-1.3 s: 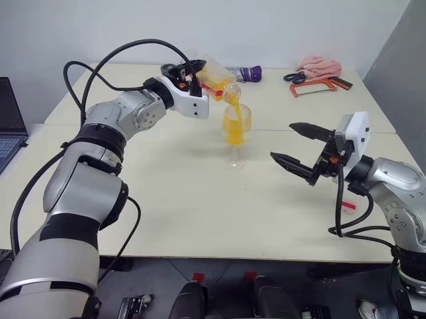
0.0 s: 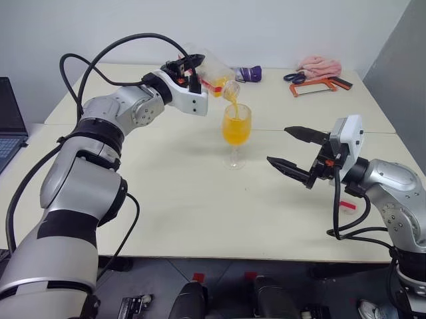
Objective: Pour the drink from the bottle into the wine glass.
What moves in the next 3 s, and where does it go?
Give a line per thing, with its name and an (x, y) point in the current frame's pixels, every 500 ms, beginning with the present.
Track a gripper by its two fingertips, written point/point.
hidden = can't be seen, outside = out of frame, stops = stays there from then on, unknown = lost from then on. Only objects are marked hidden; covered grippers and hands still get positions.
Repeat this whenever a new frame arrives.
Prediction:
clear plastic juice bottle: (209, 71) (212, 78) (186, 99) (140, 129) (130, 137) stops
left gripper: (205, 56)/(196, 75) (206, 66)/(205, 85) (187, 99)/(177, 107) (151, 136)/(126, 135) (149, 147)/(116, 144) (150, 155)/(116, 151) (146, 167)/(114, 163)
right gripper: (267, 158)/(284, 129) (263, 154)/(282, 125) (247, 162)/(265, 132) (221, 179)/(235, 148) (212, 182)/(225, 152) (225, 181)/(243, 157) (260, 174)/(284, 165)

